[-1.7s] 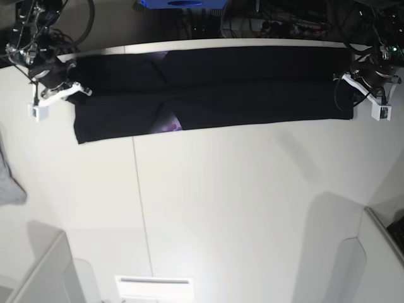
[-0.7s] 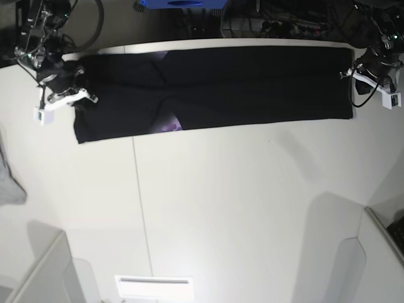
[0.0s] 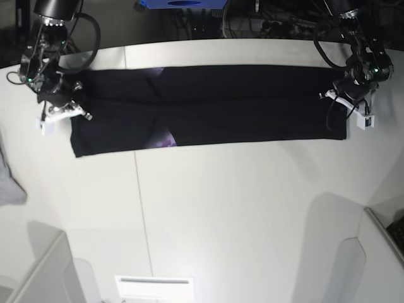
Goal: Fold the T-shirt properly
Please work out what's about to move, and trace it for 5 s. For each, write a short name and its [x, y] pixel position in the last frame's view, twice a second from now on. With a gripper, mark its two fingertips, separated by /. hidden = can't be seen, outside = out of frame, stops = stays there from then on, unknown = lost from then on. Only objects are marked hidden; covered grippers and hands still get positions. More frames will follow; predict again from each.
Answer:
black T-shirt with sun print: [206, 106] [204, 113] [203, 116] [203, 116] [203, 116] [203, 116] [212, 114] [208, 114] [203, 114] [197, 114] [190, 115]
robot's left gripper: [334, 108]/[334, 108] [340, 122]/[340, 122] [378, 109]/[378, 109] [377, 112]/[349, 119] [352, 111]/[325, 118] [342, 111]/[333, 114] [348, 109]/[346, 110] [348, 116]/[346, 116] [322, 115]/[320, 115] [287, 114]/[285, 113] [259, 113]/[258, 113]
robot's right gripper: [82, 117]/[82, 117] [75, 131]/[75, 131] [75, 138]/[75, 138] [92, 132]/[92, 132] [92, 129]/[92, 129] stops

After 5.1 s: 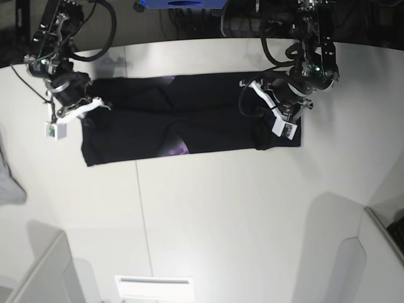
black T-shirt with sun print: [189, 115] [184, 116] [181, 116] [179, 116] [175, 115] [170, 114] [170, 114] [170, 114] [170, 114] [184, 115] [200, 116]
robot's left gripper: [253, 115]/[251, 115] [234, 121]/[232, 121] [216, 122]/[215, 121] [205, 121]/[204, 121] [192, 117]/[191, 116] [191, 118]/[189, 117] [192, 114]/[190, 113] [205, 119]/[176, 108] [220, 115]/[220, 115] [247, 116]/[247, 116] [286, 122]/[286, 122]
robot's right gripper: [93, 129]/[93, 129] [92, 130]/[92, 130] [91, 129]/[91, 129] [91, 130]/[91, 130] [91, 130]/[91, 130] [91, 130]/[90, 130] [90, 133]/[90, 133] [90, 133]/[90, 133] [90, 133]/[90, 132] [96, 139]/[96, 139] [114, 142]/[99, 131]

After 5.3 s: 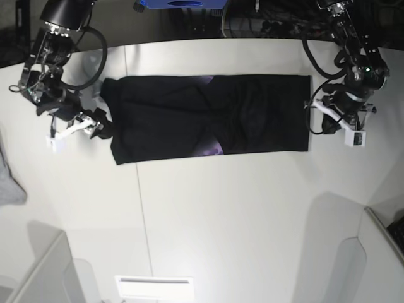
black T-shirt with sun print: [208, 117] [208, 117] [208, 117] [205, 117] [189, 122] [178, 127] [180, 129] [192, 128] [205, 128] [212, 128] [221, 128]
robot's left gripper: [321, 134]/[321, 134] [346, 104]/[346, 104] [332, 110]/[332, 110] [310, 115]/[310, 115] [272, 124]/[272, 124] [254, 128]/[254, 128] [271, 130]/[271, 130] [286, 124]/[286, 124] [287, 122]/[287, 122] [300, 117]/[300, 117] [317, 110]/[317, 110]
robot's right gripper: [107, 141]/[92, 130] [112, 135]/[96, 127] [135, 130]/[118, 124] [138, 128]/[128, 125] [115, 135]/[113, 134] [107, 146]/[105, 145] [114, 153]/[112, 152] [133, 154]/[131, 154] [166, 154]/[163, 154] [191, 159]/[189, 159] [228, 146]/[226, 146]

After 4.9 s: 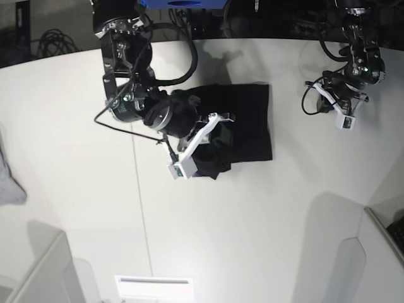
black T-shirt with sun print: [221, 128] [222, 128] [223, 127] [224, 126] [224, 126] [225, 126] [226, 126] [227, 126] [227, 125] [230, 125] [233, 124]
robot's left gripper: [317, 111]/[317, 111] [315, 103]/[315, 103] [315, 98]/[315, 98] [325, 90]/[325, 90] [340, 88]/[340, 88] [340, 88]/[340, 87] [340, 85]/[340, 85] [340, 85]/[340, 85] [340, 85]/[340, 85] [340, 85]/[340, 85] [340, 89]/[340, 89]
robot's right gripper: [226, 148]/[224, 148] [228, 149]/[226, 149] [240, 149]/[238, 150] [249, 142]/[246, 142] [245, 140]/[241, 140] [269, 134]/[251, 136] [297, 126]/[278, 134] [242, 167]/[241, 167] [215, 142]/[214, 142] [258, 149]/[258, 149] [297, 150]/[297, 151]

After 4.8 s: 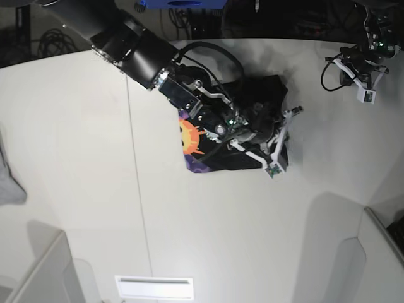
black T-shirt with sun print: [233, 124] [234, 124] [234, 124] [234, 124] [234, 124] [230, 121] [224, 116] [217, 116] [206, 122] [196, 130] [192, 134]
robot's left gripper: [340, 85]/[340, 85] [324, 101]/[324, 101] [321, 123]/[293, 118] [291, 127]/[265, 128] [265, 129]/[248, 128] [246, 125]/[242, 124] [244, 125]/[240, 123] [234, 136]/[231, 132] [209, 142]/[209, 136] [194, 145]/[194, 140] [189, 149]/[190, 143]
robot's right gripper: [285, 143]/[285, 143] [230, 155]/[230, 155] [166, 156]/[166, 156] [150, 150]/[150, 150] [116, 145]/[116, 145] [91, 135]/[91, 135] [83, 125]/[83, 125] [85, 111]/[84, 111] [76, 101]/[76, 101] [67, 91]/[67, 90] [67, 90]/[67, 90]

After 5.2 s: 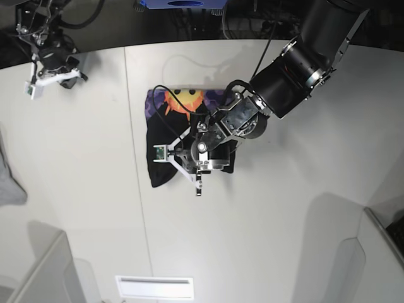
robot's left gripper: [189, 150]/[189, 144] [189, 176]/[190, 147] [185, 191]/[187, 160] [169, 221]/[168, 187] [240, 180]/[240, 180] [259, 117]/[259, 117] [263, 57]/[263, 57] outside outside outside [272, 3]/[272, 3]
robot's right gripper: [68, 90]/[67, 90] [68, 91]/[68, 91] [67, 92]/[67, 92] [67, 94]/[67, 93] [63, 95]/[63, 95] [73, 78]/[73, 79] [69, 41]/[69, 41] outside outside outside outside

